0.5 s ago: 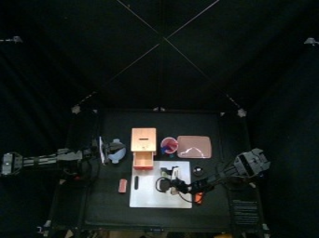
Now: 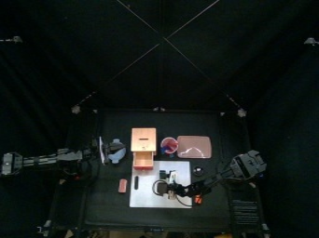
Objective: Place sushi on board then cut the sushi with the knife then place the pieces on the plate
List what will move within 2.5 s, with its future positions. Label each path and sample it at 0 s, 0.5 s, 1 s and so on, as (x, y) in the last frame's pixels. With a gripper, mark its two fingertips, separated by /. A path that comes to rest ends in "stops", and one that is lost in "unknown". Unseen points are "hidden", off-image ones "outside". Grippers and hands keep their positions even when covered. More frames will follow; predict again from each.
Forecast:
robot's right gripper: (162, 187)/(163, 176) (162, 201)/(162, 189) (162, 187)/(164, 176) (176, 163)/(179, 152) (180, 150)/(181, 138) (175, 150)/(175, 139)

